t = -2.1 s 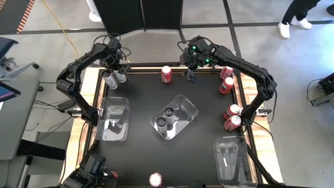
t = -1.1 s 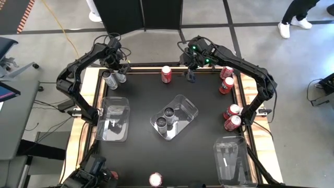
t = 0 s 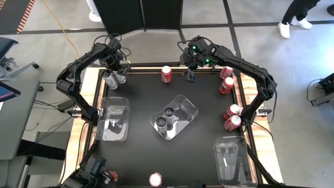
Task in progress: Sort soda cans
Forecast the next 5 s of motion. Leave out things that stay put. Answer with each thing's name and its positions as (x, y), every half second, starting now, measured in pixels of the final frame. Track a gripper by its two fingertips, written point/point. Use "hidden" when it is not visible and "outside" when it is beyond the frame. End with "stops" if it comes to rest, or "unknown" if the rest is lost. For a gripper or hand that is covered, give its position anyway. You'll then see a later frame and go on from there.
silver soda can: (120, 76) (120, 77) (125, 77) (131, 76) (137, 78) (142, 80) (148, 82) (154, 85) (160, 89) (167, 92) (173, 96)
left gripper: (115, 75)/(124, 71) (116, 76)/(125, 72) (120, 76)/(129, 72) (126, 76)/(136, 72) (132, 78)/(141, 74) (138, 80)/(147, 76) (143, 83)/(152, 78) (149, 85)/(157, 80) (155, 89)/(163, 83) (162, 91)/(170, 87) (168, 96)/(177, 91)
right gripper: (177, 64)/(180, 75) (177, 64)/(180, 75) (177, 64)/(180, 75) (177, 63)/(181, 75) (182, 61)/(185, 73) (185, 62)/(187, 73) (185, 62)/(187, 73) (185, 62)/(187, 73) (185, 62)/(187, 73) (186, 63)/(189, 74) (191, 62)/(193, 74)

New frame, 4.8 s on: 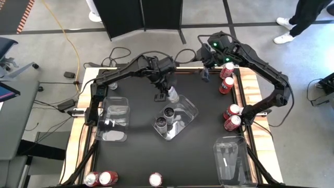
silver soda can: (172, 95) (176, 99) (178, 102) (178, 103) stops
left gripper: (166, 94)/(175, 89) (171, 100)/(179, 95) (173, 103)/(182, 98) (174, 104)/(183, 100) (174, 106)/(183, 102) (174, 106)/(184, 102) (174, 108)/(184, 104) stops

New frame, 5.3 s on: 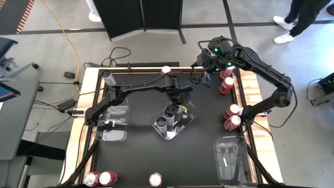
left gripper: (172, 108)/(187, 103) (172, 108)/(187, 102) (171, 105)/(186, 100) (167, 99)/(182, 95) (155, 88)/(170, 83) (139, 67)/(152, 62) (125, 59)/(138, 53) (111, 64)/(124, 60) (102, 70)/(115, 69) (103, 75)/(116, 73) (103, 76)/(117, 73)
right gripper: (190, 66)/(193, 78) (190, 66)/(193, 78) (190, 66)/(192, 78) (190, 67)/(192, 79) (190, 67)/(192, 79) (190, 68)/(191, 81) (190, 68)/(191, 81) (189, 68)/(191, 81) (187, 69)/(190, 82) (185, 73)/(188, 86) (182, 78)/(186, 91)

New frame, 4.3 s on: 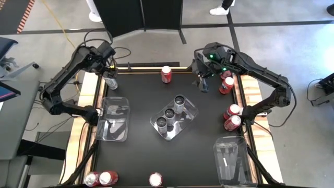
left gripper: (102, 75)/(116, 74) (103, 75)/(116, 73) (104, 76)/(117, 73) (104, 77)/(117, 74) (103, 78)/(117, 75) (106, 79)/(120, 76) (113, 79)/(126, 78) (119, 79)/(132, 80) (124, 80)/(137, 81) (125, 79)/(137, 81) (117, 76)/(130, 76)
right gripper: (186, 70)/(189, 84) (183, 76)/(187, 89) (181, 81)/(184, 95) (181, 81)/(184, 95) (181, 81)/(184, 94) (181, 81)/(184, 94) (181, 79)/(185, 92) (183, 74)/(187, 87) (185, 69)/(189, 82) stops

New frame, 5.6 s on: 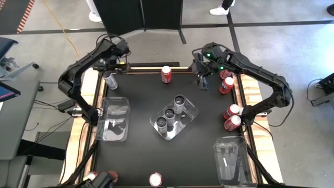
left gripper: (108, 73)/(121, 70) (104, 75)/(117, 72) (104, 75)/(117, 72) (104, 76)/(118, 73) (106, 78)/(119, 76) (108, 86)/(121, 85) (110, 93)/(123, 92) (111, 93)/(124, 92) (110, 88)/(124, 86) (112, 70)/(126, 70) (105, 63)/(119, 62)
right gripper: (187, 69)/(190, 83) (187, 69)/(190, 83) (187, 73)/(188, 86) (187, 73)/(188, 86) (188, 72)/(189, 85) (195, 70)/(194, 82) stops

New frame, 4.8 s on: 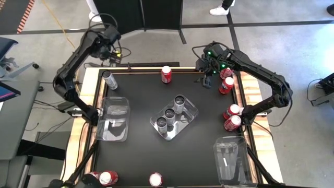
left gripper: (105, 61)/(119, 61) (106, 65)/(120, 64) (105, 78)/(118, 77) (107, 76)/(120, 74) (108, 75)/(121, 73) (107, 76)/(120, 74) (106, 78)/(119, 77) (105, 79)/(118, 80) (105, 79)/(118, 79) (106, 77)/(118, 77) (106, 76)/(120, 75)
right gripper: (196, 69)/(194, 81) (196, 69)/(194, 81) (196, 69)/(194, 81) (194, 69)/(195, 81) (193, 69)/(194, 81) (192, 69)/(192, 81) (190, 68)/(191, 80) (185, 66)/(188, 78) (186, 67)/(188, 79) stops

